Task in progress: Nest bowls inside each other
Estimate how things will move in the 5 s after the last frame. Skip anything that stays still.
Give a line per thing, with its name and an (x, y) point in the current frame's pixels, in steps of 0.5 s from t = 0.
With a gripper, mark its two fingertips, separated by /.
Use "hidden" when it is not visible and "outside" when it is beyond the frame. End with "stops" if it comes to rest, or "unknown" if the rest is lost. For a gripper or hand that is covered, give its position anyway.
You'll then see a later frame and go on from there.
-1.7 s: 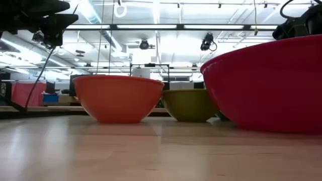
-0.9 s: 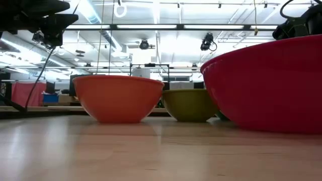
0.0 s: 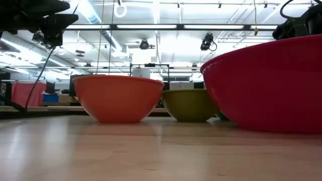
robot's left gripper: (78, 17)/(70, 7) (78, 17)/(70, 6) (76, 11)/outside outside (82, 5)/outside (83, 9)/(80, 0) (84, 6)/outside (84, 4)/outside stops
robot's right gripper: (249, 55)/(246, 61) (249, 55)/(246, 61) (247, 35)/(244, 44) outside outside/(160, 2) (151, 56)/(158, 57) (146, 80)/(154, 81) (146, 89)/(151, 90) (143, 87)/(143, 88) (132, 57)/(133, 58) (142, 70)/(142, 70)

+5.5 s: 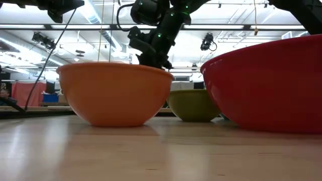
orange bowl: (115, 94) (117, 93) (120, 64) (159, 21) (234, 17) (279, 54) hidden hidden hidden hidden hidden
robot's right gripper: (141, 81)/(145, 82) (141, 98)/(146, 98) (137, 83)/(137, 83) (163, 23)/(163, 23) (236, 16)/(236, 16) (265, 59)/(265, 59) (271, 78)/(273, 79) (245, 54)/(252, 56) (224, 86)/(231, 84) (217, 94)/(224, 93) (215, 97)/(217, 97)

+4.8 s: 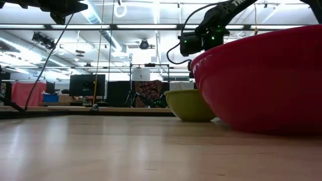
olive green bowl: (195, 105) (191, 105) (184, 103) (166, 97) (150, 95) (160, 42) (221, 44) (271, 45) hidden hidden hidden
robot's right gripper: (214, 98)/(218, 96) (214, 94)/(214, 94) (205, 86)/(206, 86) (184, 79)/(185, 79) (172, 72)/(172, 72) (178, 24)/(178, 24) outside (263, 28)/(263, 28) (275, 59)/(276, 62) (270, 39)/(276, 42) (254, 71)/(263, 69)

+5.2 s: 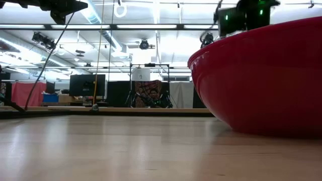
small teal bowl: hidden hidden (224, 108) (213, 108) (207, 108) (201, 107) (203, 107) (208, 108) stops
robot's left gripper: (88, 6)/outside (88, 7)/outside (88, 7)/outside (88, 5)/outside (88, 5)/(87, 1) (93, 1)/outside (121, 28)/(123, 27) (140, 63)/(142, 58) (165, 86)/(168, 80) (179, 90)/(184, 83) (181, 99)/(188, 93)
robot's right gripper: (255, 79)/(264, 76) (252, 100)/(264, 98) (248, 103)/(253, 102) (234, 99)/(235, 99) (225, 99)/(225, 99) (217, 95)/(218, 96) (222, 95)/(224, 95) (219, 93)/(222, 93) (211, 77)/(215, 77) (223, 56)/(227, 56) (235, 76)/(239, 76)

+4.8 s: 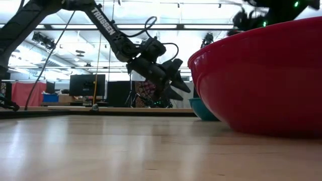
small teal bowl: (210, 109) (210, 109) (210, 109) (207, 109) (205, 92) (220, 43) (266, 37) hidden hidden hidden hidden
robot's left gripper: (182, 98)/(189, 91) (172, 98)/(177, 95) (150, 65)/(152, 61) (138, 63)/(139, 58) (138, 60)/(139, 55) (123, 38)/(122, 32) (113, 26)/(109, 16) stops
robot's right gripper: (232, 64)/(235, 65) (231, 85)/(235, 86) (225, 100)/(233, 100) (225, 105)/(226, 105) (221, 89)/(221, 89) (209, 49)/(210, 49) (257, 46)/(257, 46) (277, 81)/(278, 81) (286, 72)/(290, 73) (271, 45)/(277, 45) (286, 76)/(293, 74)

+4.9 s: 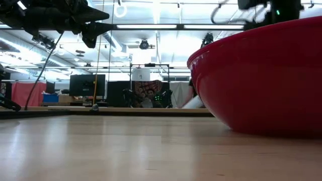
robot's left gripper: (113, 26)/(109, 16) (114, 27)/(110, 18) (112, 40)/(109, 31) (112, 41)/(111, 33) (113, 41)/(112, 33) (113, 40)/(112, 32) (113, 40)/(112, 32) (113, 38)/(112, 31) (113, 36)/(112, 28) stops
robot's right gripper: (281, 68)/(288, 66) (285, 94)/(298, 91) (272, 96)/(287, 93) (279, 108)/(293, 104) (278, 110)/(291, 108) (282, 97)/(295, 97) (283, 99)/(296, 98) (273, 90)/(284, 89) (254, 93)/(260, 94) (266, 101)/(269, 100) (266, 94)/(264, 93)

